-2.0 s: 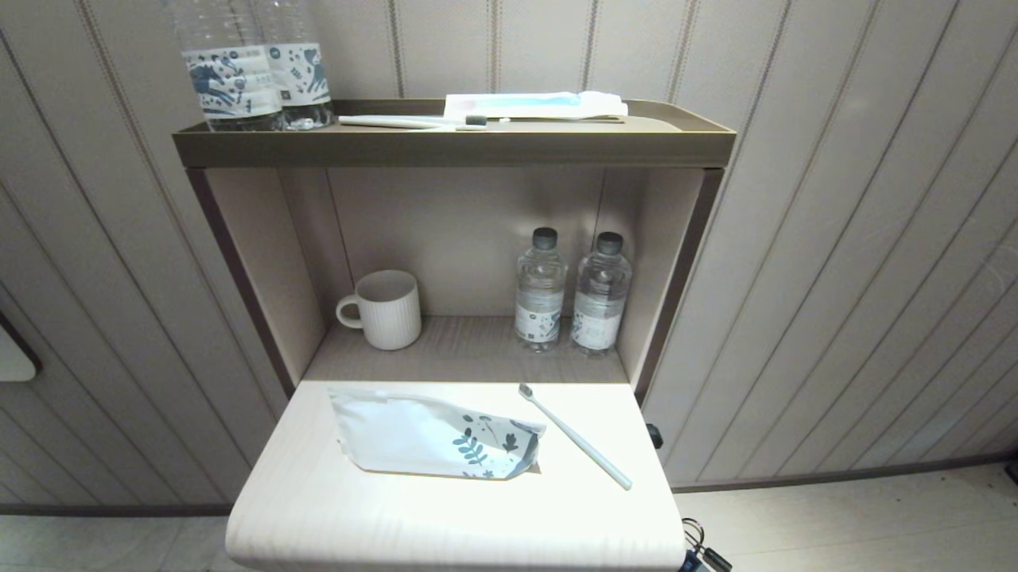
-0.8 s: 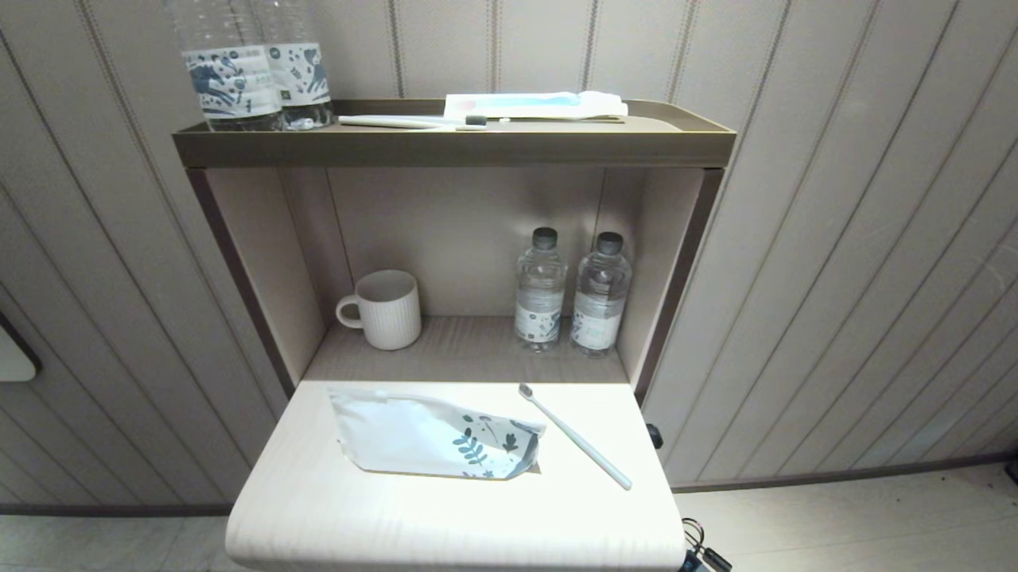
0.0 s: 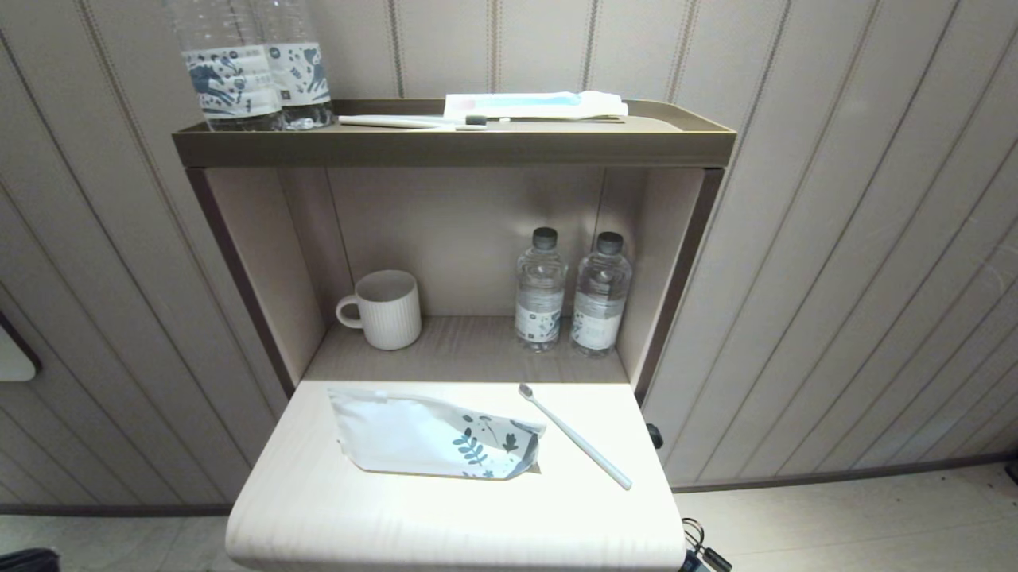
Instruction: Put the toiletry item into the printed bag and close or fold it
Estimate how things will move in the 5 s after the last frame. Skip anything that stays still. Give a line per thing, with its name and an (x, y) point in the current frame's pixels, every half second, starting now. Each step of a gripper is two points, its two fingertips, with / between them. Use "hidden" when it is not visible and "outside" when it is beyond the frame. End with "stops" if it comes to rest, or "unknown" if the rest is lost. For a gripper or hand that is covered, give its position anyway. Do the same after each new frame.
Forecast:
robot's left gripper: (61, 555)/(61, 558) (151, 568)/(150, 570) (232, 456)/(231, 508) (287, 394)/(291, 473) (301, 383)/(308, 466) (329, 378)/(335, 460) (346, 377)/(354, 455) (356, 379)/(364, 455) (361, 382)/(368, 458) (363, 401)/(367, 433) (368, 420)/(369, 422)

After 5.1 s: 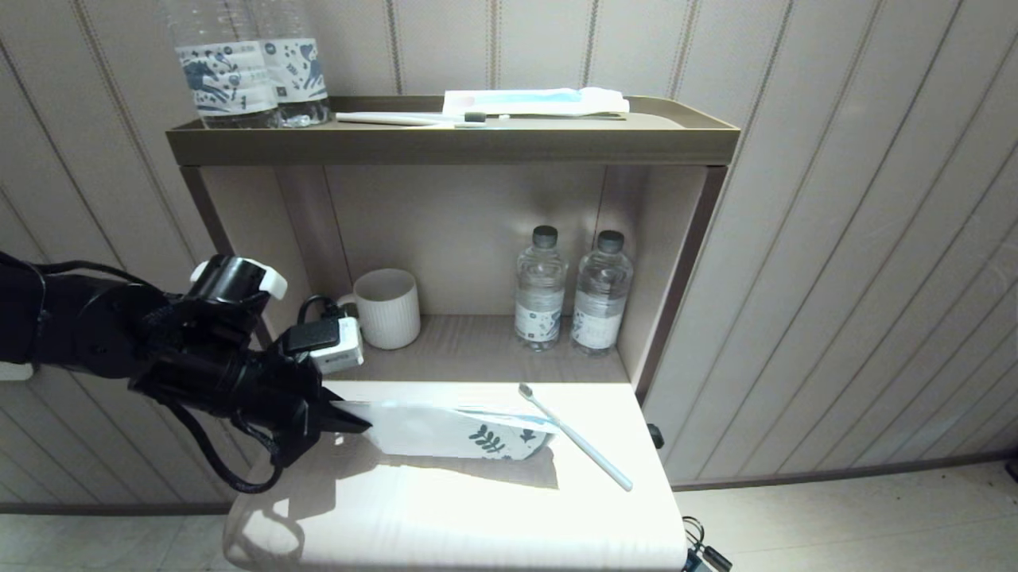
white leaf-print zip bag: (447, 431) (416, 435) (405, 448) (405, 451) (405, 453) (406, 454) (406, 454) (406, 454) (408, 450) (399, 445) (376, 443)
robot's left gripper: (367, 421)/(367, 423) (331, 436)/(331, 438) (319, 447)/(319, 449) (326, 425)/(329, 476) (346, 425)/(346, 497) (340, 415)/(340, 488) (345, 413)/(345, 487) (351, 428)/(350, 466) (351, 458)/(351, 460) (342, 445)/(342, 447) (302, 446)/(302, 448)

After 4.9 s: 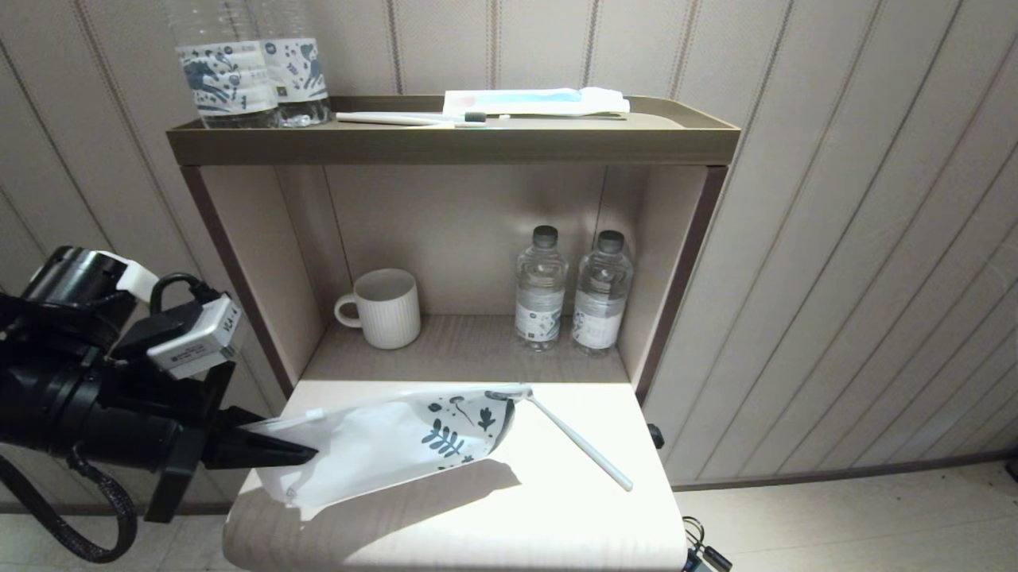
white leaf-print zip bag: (382, 448) (363, 430) (367, 427) (388, 436) (376, 408) (418, 408) (446, 422) (476, 455) (498, 472) (513, 461) (515, 461)
robot's left gripper: (313, 448)/(313, 451) (285, 440)/(284, 443) (281, 440)/(280, 443) (291, 446)/(290, 449) (293, 412)/(292, 415) (343, 416)/(343, 419) (368, 419)/(369, 422) (401, 451)/(401, 455) (420, 465)/(420, 469) (441, 445)/(441, 448) (438, 447)/(438, 450)
robot's right gripper: outside outside outside (994, 89)/(994, 92) (677, 120)/(680, 119) (500, 228)/(504, 226) (473, 371)/(497, 328) (508, 464)/(543, 357) (449, 514)/(497, 373) (413, 509)/(468, 371) (413, 491)/(471, 365)

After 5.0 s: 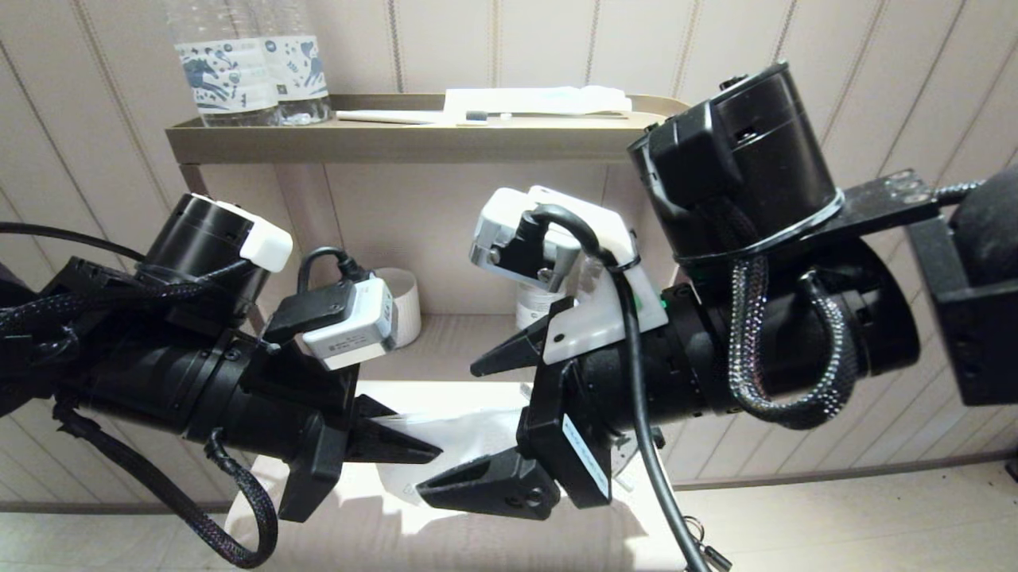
white leaf-print zip bag: (515, 461) (514, 464) (515, 464) (517, 464) (520, 466) (517, 464) (519, 464) (525, 471) (532, 479) (541, 487) (547, 492)
robot's right gripper: (413, 491)/(471, 365) (416, 499)/(474, 369) (417, 500)/(475, 370) (418, 504)/(476, 373) (406, 514)/(462, 380) (412, 507)/(464, 381) (406, 507)/(460, 383) (423, 477)/(453, 406) (438, 441)/(440, 435) (462, 441)/(465, 435) (532, 438)/(533, 433)

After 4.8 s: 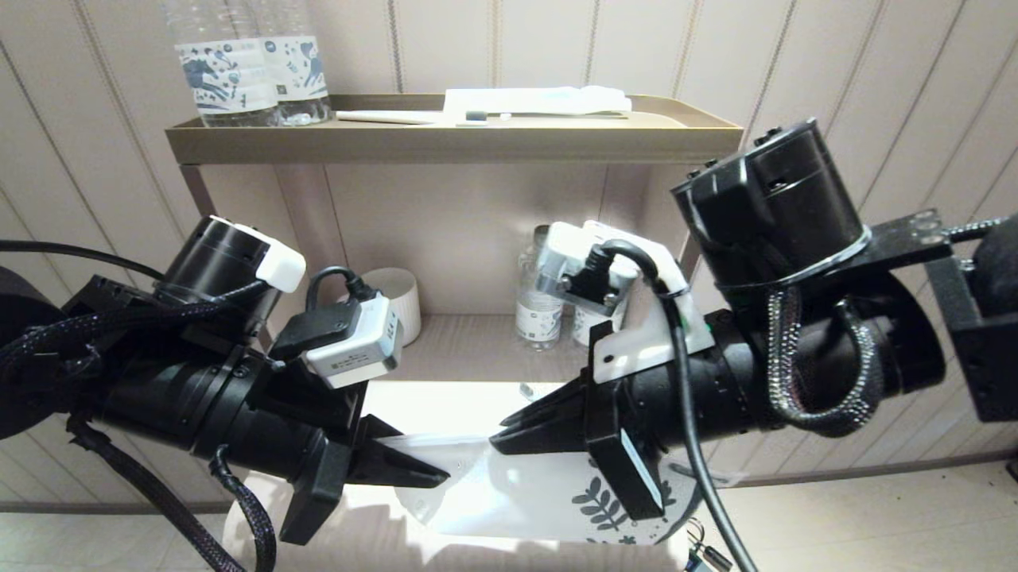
white leaf-print zip bag: (547, 491) (546, 494) (548, 508) (538, 504) (537, 493) (536, 486) (532, 487) (535, 503) (523, 494) (511, 489) (498, 485)
robot's right gripper: (500, 433)/(503, 428) (599, 449)/(600, 443) (676, 461)/(677, 456) (685, 470)/(686, 464) (679, 523)/(683, 445) (651, 541)/(661, 439) (637, 553)/(649, 445) (639, 507)/(641, 491) (621, 499)/(621, 495) (578, 473)/(578, 469) (542, 475)/(543, 471)

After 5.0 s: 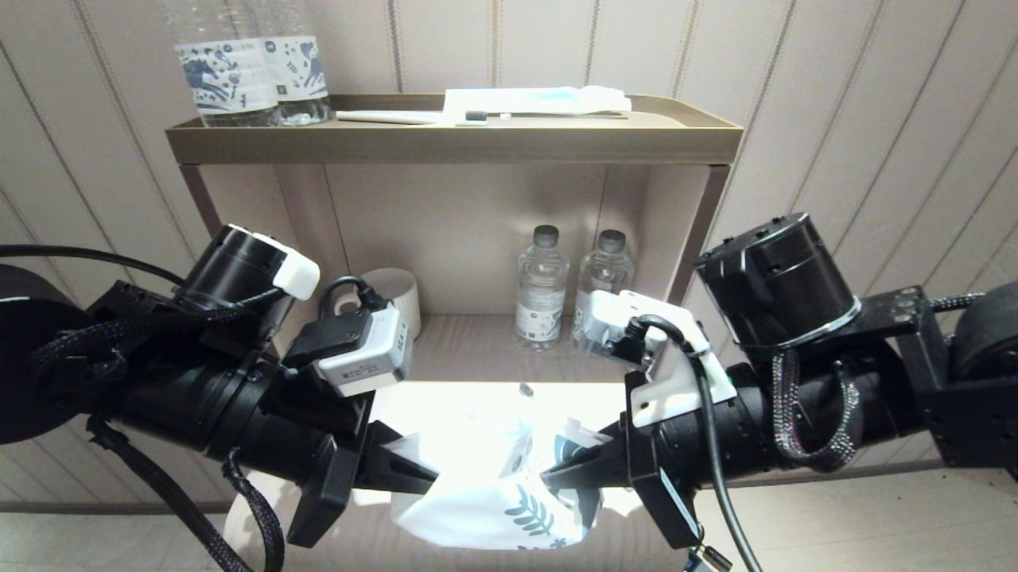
white leaf-print zip bag: (498, 485) (497, 489) (498, 496) (499, 500) (505, 505) (507, 509) (505, 511) (506, 508) (525, 483) (571, 421) (623, 378)
robot's left gripper: (450, 477)/(450, 480) (450, 478)/(450, 481) (441, 487)/(441, 491) (443, 488)/(443, 491) (445, 494)/(444, 498) (446, 495)/(446, 499) (450, 479)/(448, 517) (433, 445)/(431, 537) (386, 429)/(393, 522) (355, 471)/(360, 531) (374, 509)/(375, 510)
robot's right gripper: (542, 475)/(543, 471) (534, 479)/(535, 476) (574, 485)/(575, 481) (575, 488)/(576, 484) (586, 501)/(586, 496) (588, 506)/(589, 502) (586, 499)/(586, 495) (601, 488)/(601, 484) (630, 464)/(631, 460) (687, 422)/(687, 418) (749, 390)/(749, 386)

